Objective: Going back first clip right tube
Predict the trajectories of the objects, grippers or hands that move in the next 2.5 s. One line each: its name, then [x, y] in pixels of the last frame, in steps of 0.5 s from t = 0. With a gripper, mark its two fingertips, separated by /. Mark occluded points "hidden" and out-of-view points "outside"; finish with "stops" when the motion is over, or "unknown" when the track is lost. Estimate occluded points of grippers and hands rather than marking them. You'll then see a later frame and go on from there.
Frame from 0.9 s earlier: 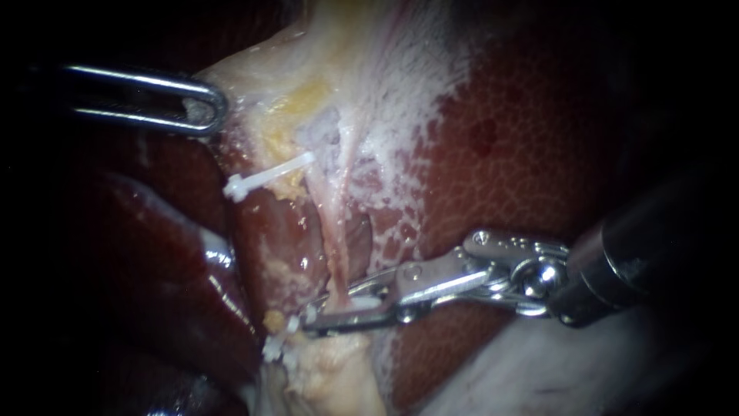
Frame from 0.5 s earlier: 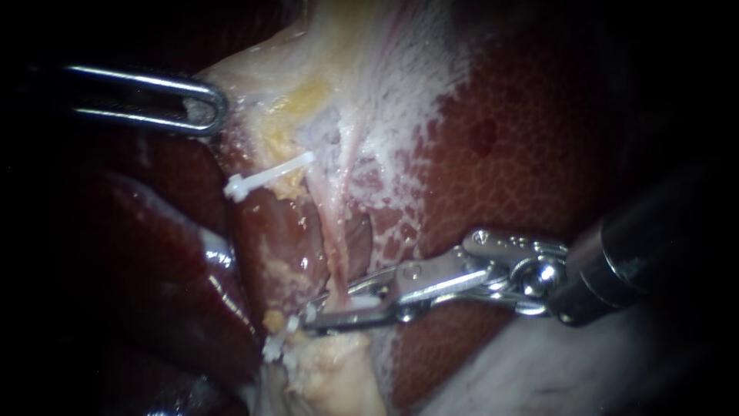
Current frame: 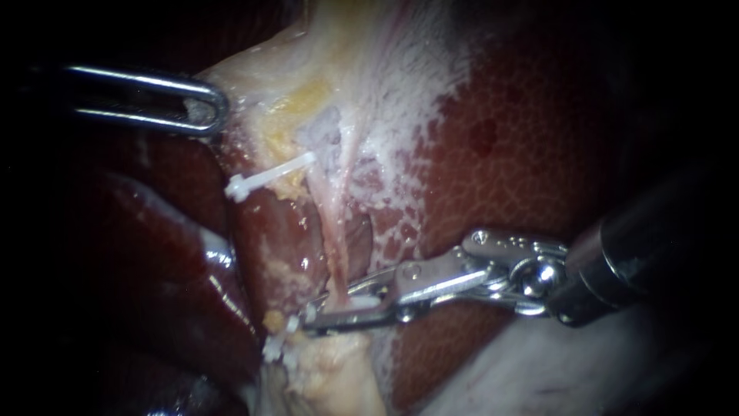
left gripper: [226, 110]/[222, 118] [226, 111]/[222, 119] [226, 111]/[222, 119] [226, 112]/[222, 120] [227, 115]/[223, 123] [237, 125]/[231, 133]
right gripper: [308, 305]/[305, 329] [326, 288]/[328, 330] [344, 272]/[350, 330] [361, 255]/[373, 330] [420, 222]/[433, 303] [437, 211]/[450, 294]

